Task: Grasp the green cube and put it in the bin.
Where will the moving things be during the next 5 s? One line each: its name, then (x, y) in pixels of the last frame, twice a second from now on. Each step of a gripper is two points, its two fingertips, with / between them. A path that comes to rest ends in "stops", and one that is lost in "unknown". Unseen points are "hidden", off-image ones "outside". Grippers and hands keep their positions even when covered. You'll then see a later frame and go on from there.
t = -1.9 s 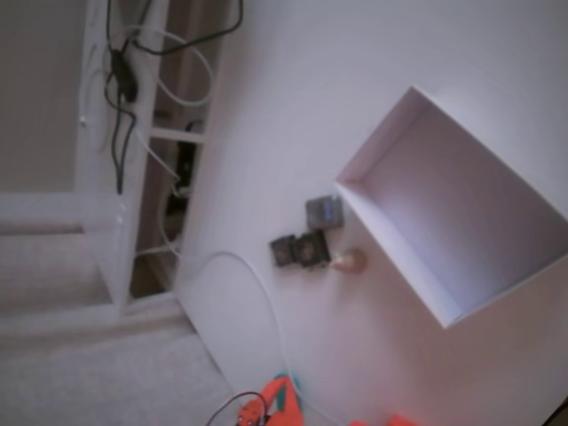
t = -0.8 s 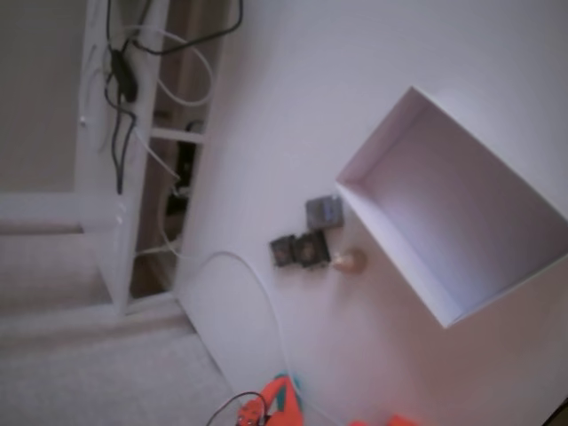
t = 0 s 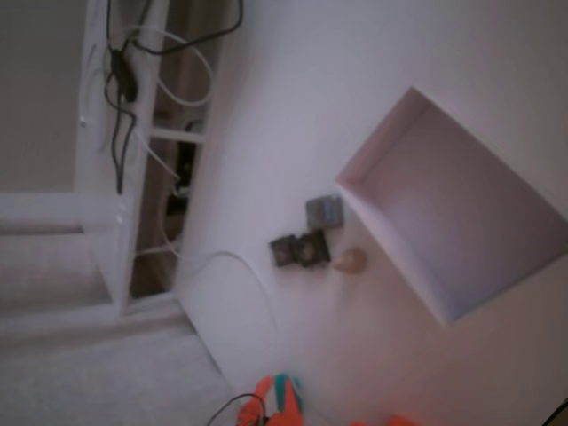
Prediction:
orange robot gripper: (269, 378)/(288, 381) (157, 417)/(248, 408) (106, 424)/(216, 420) (166, 409)/(235, 419) (221, 390)/(270, 415) (240, 397)/(268, 417) (258, 398)/(277, 414) (272, 390)/(292, 404) (266, 387)/(293, 402) (266, 388)/(296, 403) (271, 388)/(300, 402)

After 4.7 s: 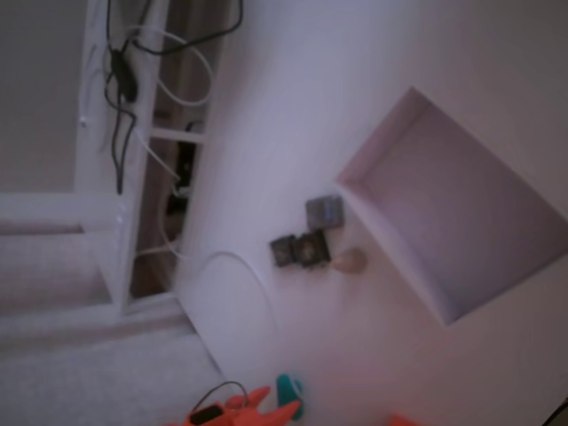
teal green block: (290, 397) (291, 397) (291, 398) (282, 397) (264, 388) (278, 355) (310, 307) (343, 259) (448, 229) (470, 213) (470, 213)
orange robot gripper: (268, 389)/(299, 403) (273, 388)/(300, 401) (279, 388)/(302, 399) (270, 387)/(292, 396) (252, 377)/(274, 387) (268, 340)/(289, 360) (303, 283)/(322, 319) (338, 226)/(354, 279) (331, 138)/(375, 233) (265, 181)/(326, 279) (88, 349)/(177, 344)

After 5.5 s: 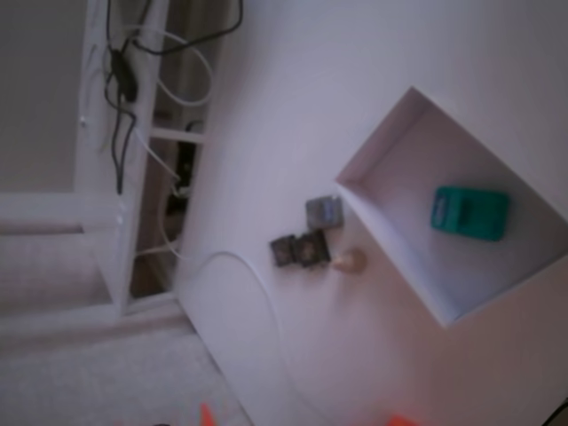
orange robot gripper: (116, 424)/(204, 405) (173, 424)/(242, 406) (243, 405)/(277, 402) (277, 402)/(285, 401) (281, 402)/(286, 401) stops

